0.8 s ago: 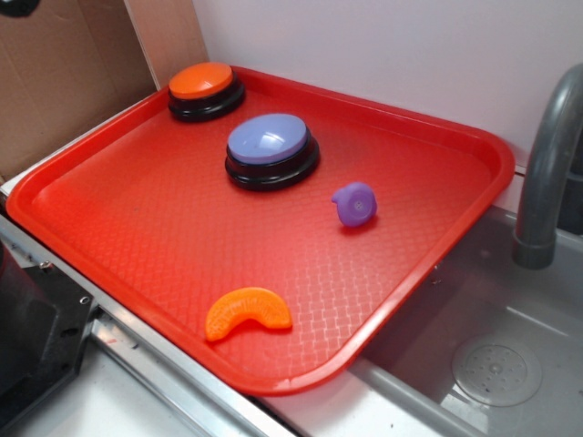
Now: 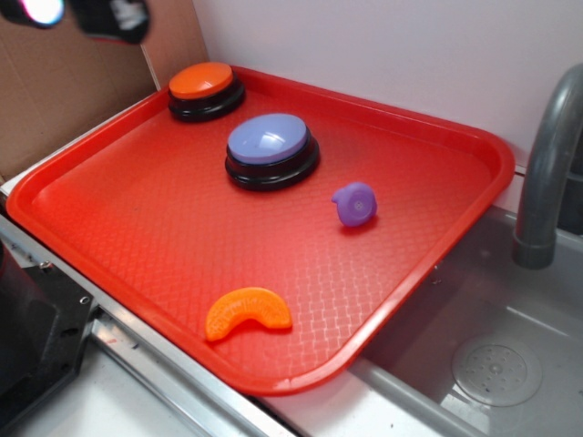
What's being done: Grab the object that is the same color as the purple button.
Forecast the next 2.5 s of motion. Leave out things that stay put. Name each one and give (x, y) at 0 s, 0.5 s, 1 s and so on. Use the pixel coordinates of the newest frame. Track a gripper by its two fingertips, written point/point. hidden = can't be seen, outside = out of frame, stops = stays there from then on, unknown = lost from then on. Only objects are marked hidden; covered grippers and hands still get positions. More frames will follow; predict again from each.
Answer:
small purple toy: (355, 204) (355, 204) (355, 204) (350, 204) (314, 167) (216, 100)
robot's right gripper: (72, 31)/(141, 41) (248, 123)/(330, 116) (313, 195)/(393, 193) (329, 218)/(392, 213) (311, 201)/(367, 203) (202, 95)/(253, 105)

